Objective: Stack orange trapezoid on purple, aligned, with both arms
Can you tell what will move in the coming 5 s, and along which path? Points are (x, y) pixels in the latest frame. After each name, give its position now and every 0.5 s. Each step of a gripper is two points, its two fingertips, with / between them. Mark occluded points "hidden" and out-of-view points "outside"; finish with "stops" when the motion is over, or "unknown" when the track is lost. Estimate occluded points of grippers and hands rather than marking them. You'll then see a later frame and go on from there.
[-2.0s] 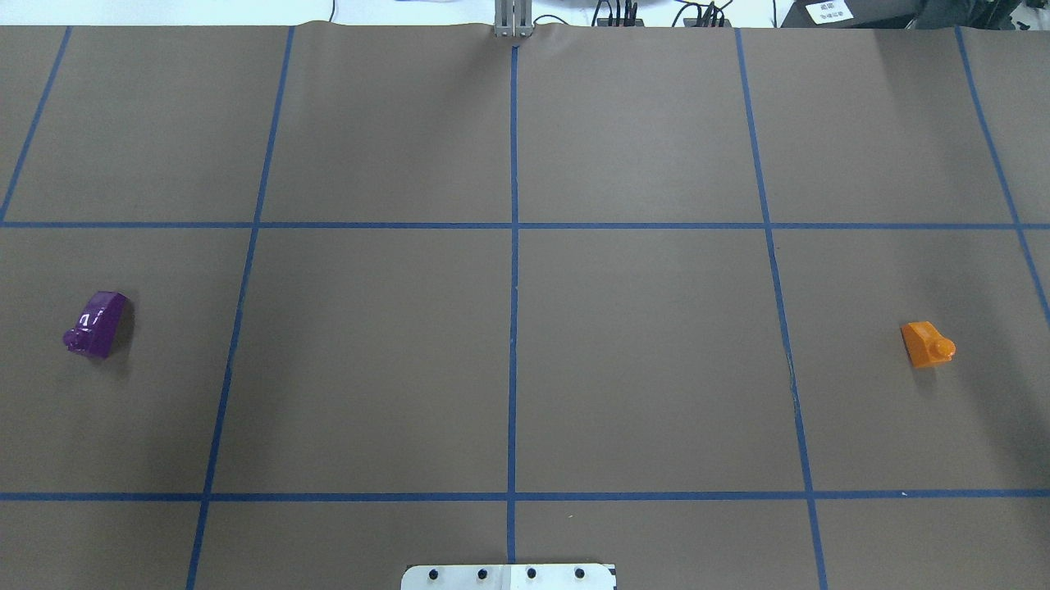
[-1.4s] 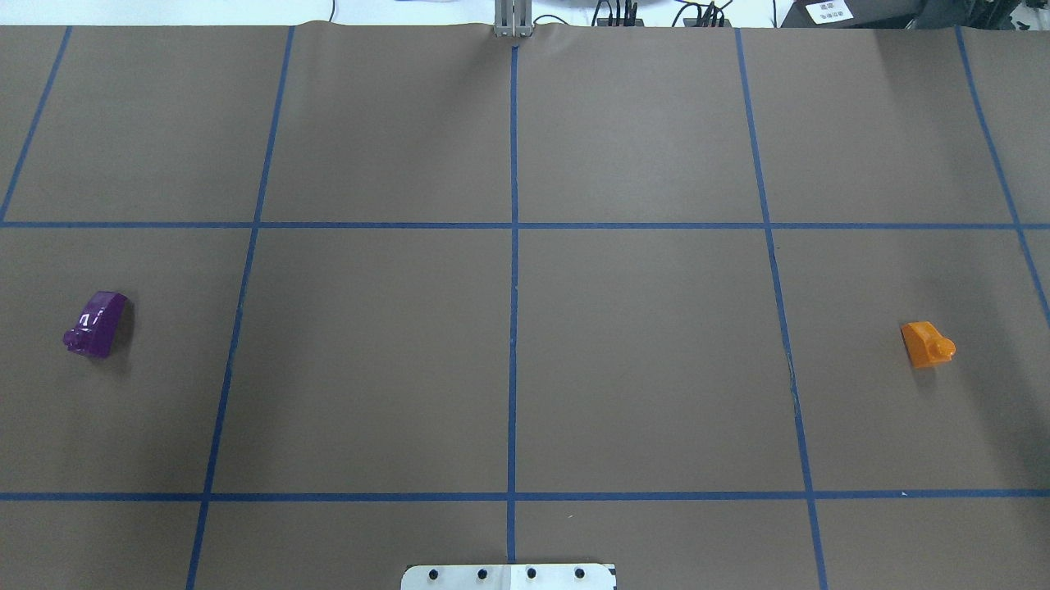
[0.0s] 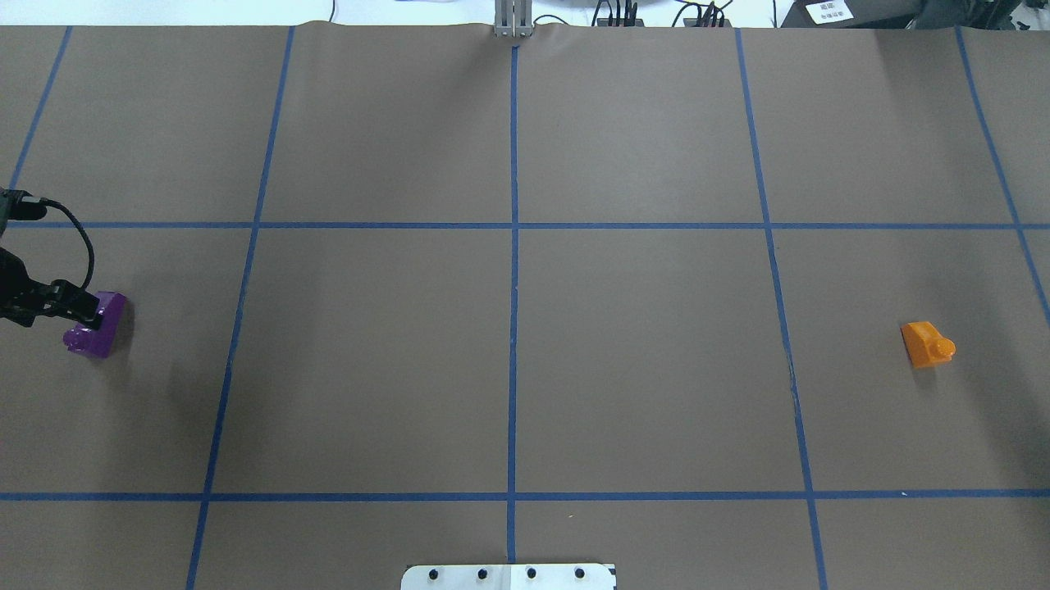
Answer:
purple trapezoid block: (97, 325) (97, 325) (96, 325) (94, 325) (119, 308) (190, 276) (294, 288) (399, 300) (463, 310) (487, 311) (496, 317)
robot's left gripper: (32, 320)/(95, 323) (47, 335)/(108, 340) (57, 341)/(103, 345) (74, 345)/(97, 345) (110, 323)/(133, 323) (218, 300)/(240, 299) (328, 308)/(353, 308) (389, 321)/(414, 321) (452, 327)/(476, 328) (477, 328)/(501, 329) (498, 337)/(520, 337)

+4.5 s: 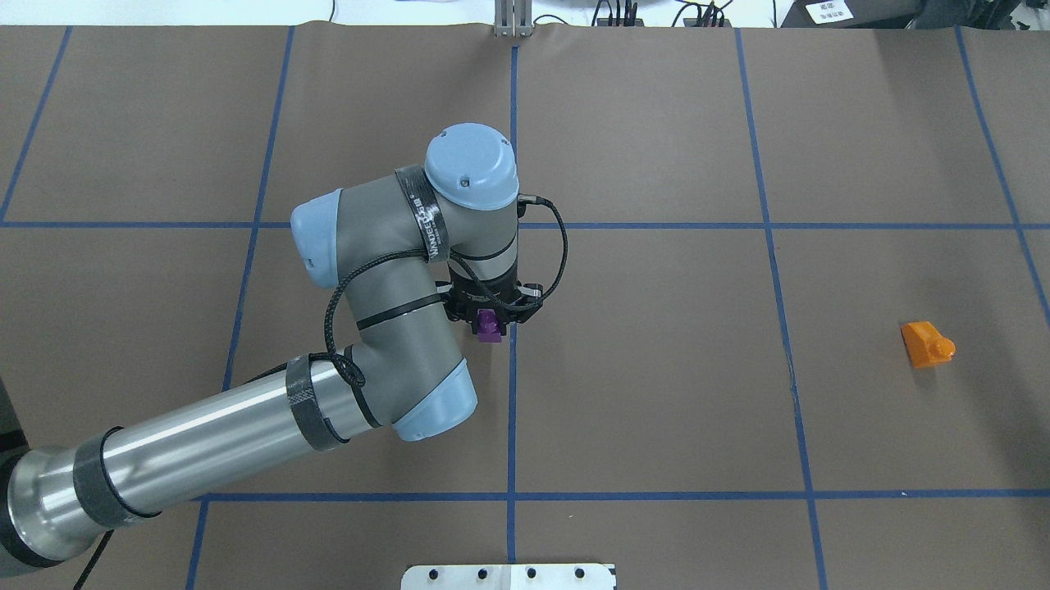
purple trapezoid block: (487, 311) (496, 317) (505, 322) (512, 327) stops
robot's left gripper: (477, 328)/(501, 329) (498, 337)/(520, 337) (501, 339)/(523, 339) (502, 347)/(524, 347) (501, 351)/(526, 351) (488, 337)/(550, 337) (471, 278)/(536, 273) (464, 267)/(529, 262) (460, 253)/(526, 247) (435, 248)/(501, 241) (346, 263)/(413, 260)
robot's right gripper: outside outside outside outside outside outside outside outside outside outside (991, 287)/outside

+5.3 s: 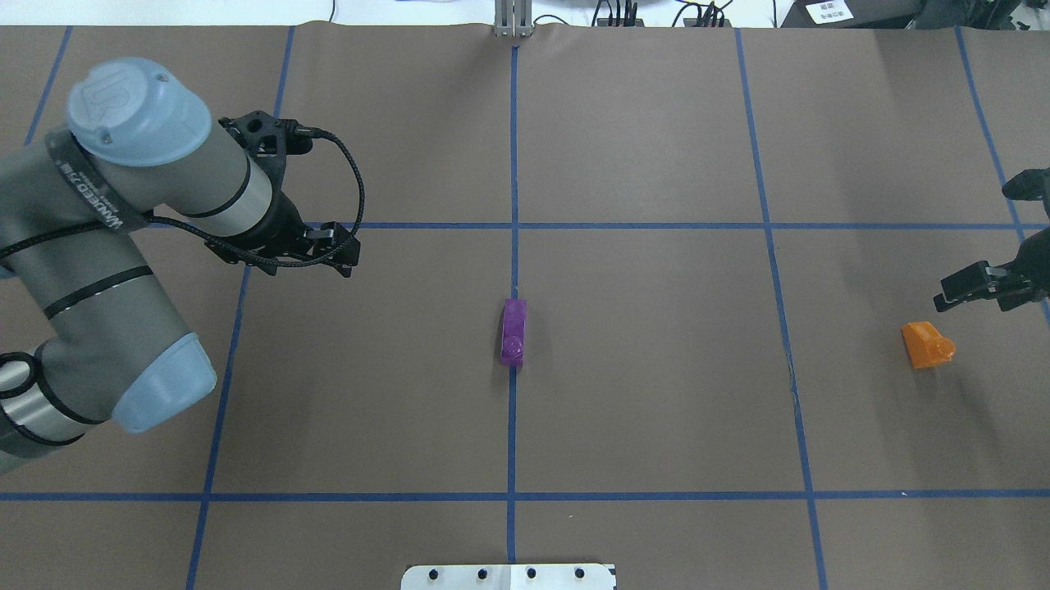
orange trapezoid block: (927, 344) (927, 344) (928, 344) (929, 344) (903, 322) (858, 298) (661, 300) (549, 321) (536, 332) (522, 331) (514, 327)
robot's left gripper: (283, 267)/(351, 269) (260, 267)/(328, 271) (259, 267)/(327, 271) (261, 268)/(330, 271) (234, 259)/(304, 259) (132, 250)/(204, 257) (45, 258)/(121, 266) (31, 259)/(107, 266) (34, 259)/(110, 267) stops
robot's right gripper: (935, 307)/(993, 306) (904, 331)/(960, 330) (893, 348)/(949, 346) (900, 356)/(949, 353) (897, 347)/(918, 346) (791, 304)/(812, 305) (622, 302)/(646, 304) (528, 332)/(553, 335) (517, 348)/(540, 350) (505, 345)/(529, 347) (497, 340)/(521, 341)

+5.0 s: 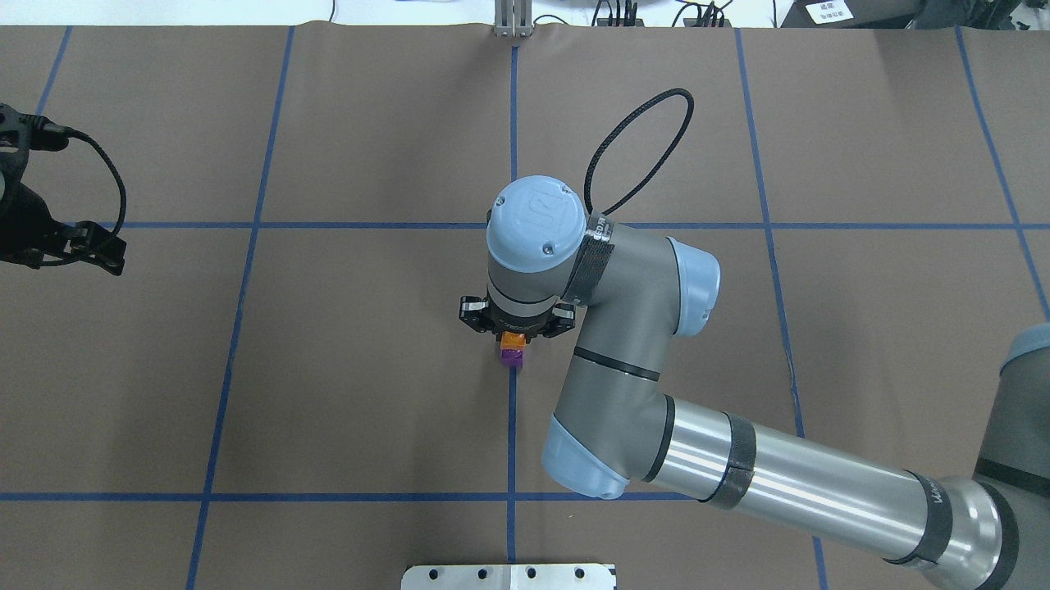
robot's left gripper: (41, 261)/(117, 268) (43, 261)/(118, 268) (44, 261)/(119, 267) (45, 260)/(120, 267) (47, 261)/(121, 268) (49, 263)/(124, 269) (50, 263)/(124, 270) (51, 264)/(125, 270) (31, 258)/(103, 271) outside/(28, 268) outside/(17, 262)
robot's right gripper: (497, 340)/(521, 341) (497, 348)/(521, 349) (501, 351)/(524, 351) (502, 351)/(525, 351) (502, 350)/(525, 351) (500, 352)/(524, 352) (484, 352)/(530, 352) (486, 334)/(553, 335) (634, 294)/(702, 297) (825, 236)/(892, 234) (931, 215)/(1000, 211)

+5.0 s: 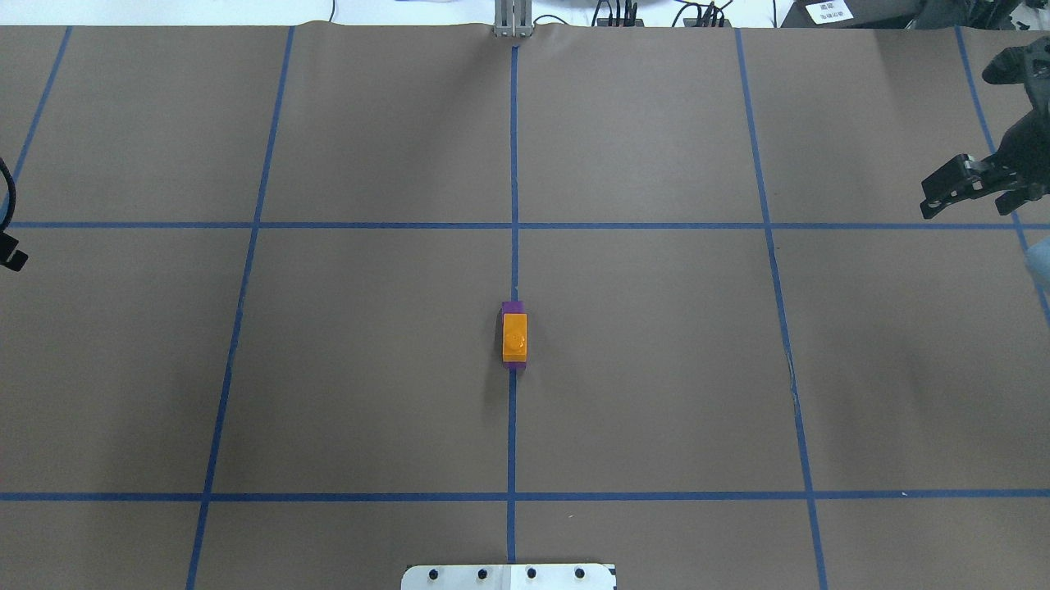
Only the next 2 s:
robot's left gripper: outside/(17, 261) outside/(13, 256) outside outside outside
robot's right gripper: (933, 215)/(1002, 212) (951, 224)/(1021, 221) (1036, 230)/outside outside outside

